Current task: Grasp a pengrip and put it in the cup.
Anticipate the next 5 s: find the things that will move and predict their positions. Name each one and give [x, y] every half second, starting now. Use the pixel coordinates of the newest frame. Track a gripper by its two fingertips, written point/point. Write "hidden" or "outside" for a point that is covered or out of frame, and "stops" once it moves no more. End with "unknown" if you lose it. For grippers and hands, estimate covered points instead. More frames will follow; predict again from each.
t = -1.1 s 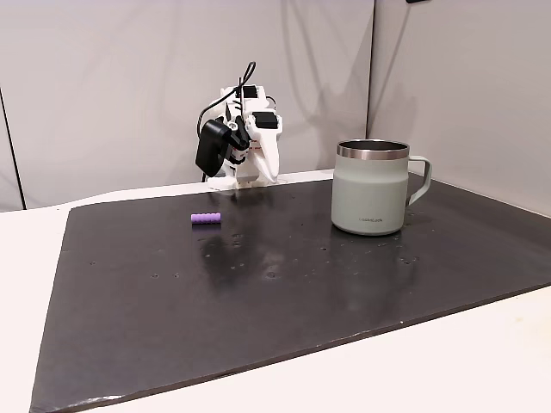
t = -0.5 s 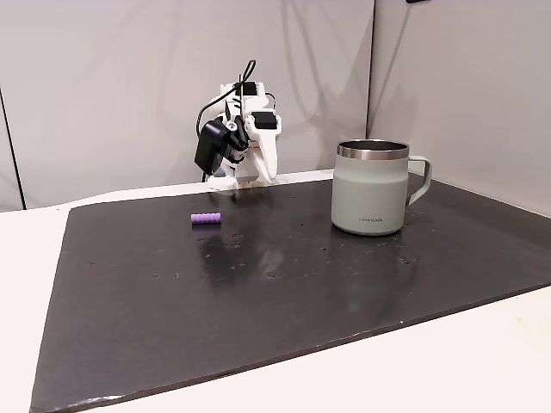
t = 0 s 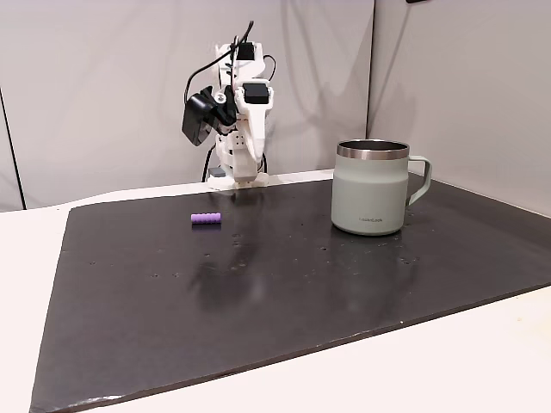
purple pen grip: [206, 219] [206, 219] [206, 219] [206, 219] [206, 219] [206, 219] [206, 219] [206, 216] [204, 199] [228, 154] [293, 128]
white robot gripper: [259, 160]/[257, 163] [242, 163]/[241, 163] [226, 170]/[227, 167] [214, 183]/[215, 180] [201, 197]/[203, 192] [190, 213]/[194, 204] [198, 223]/[200, 215] [205, 227]/[206, 220] [206, 205]/[206, 200] [231, 159]/[230, 156] [299, 132]/[293, 130]

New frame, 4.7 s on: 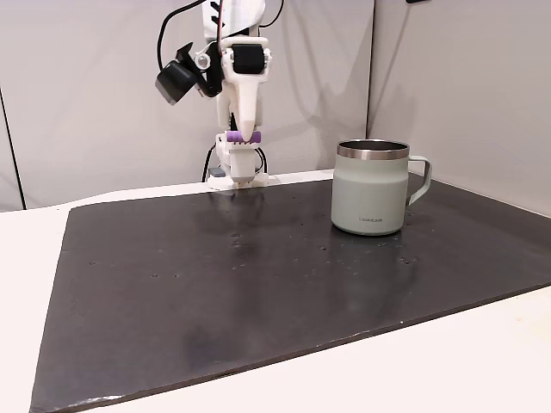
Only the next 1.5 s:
purple pen grip: [244, 137] [327, 123] [376, 122] hidden
white robot gripper: [247, 141]/[245, 139] [333, 125]/[325, 125] [384, 124]/[372, 124] [412, 122]/[385, 129]

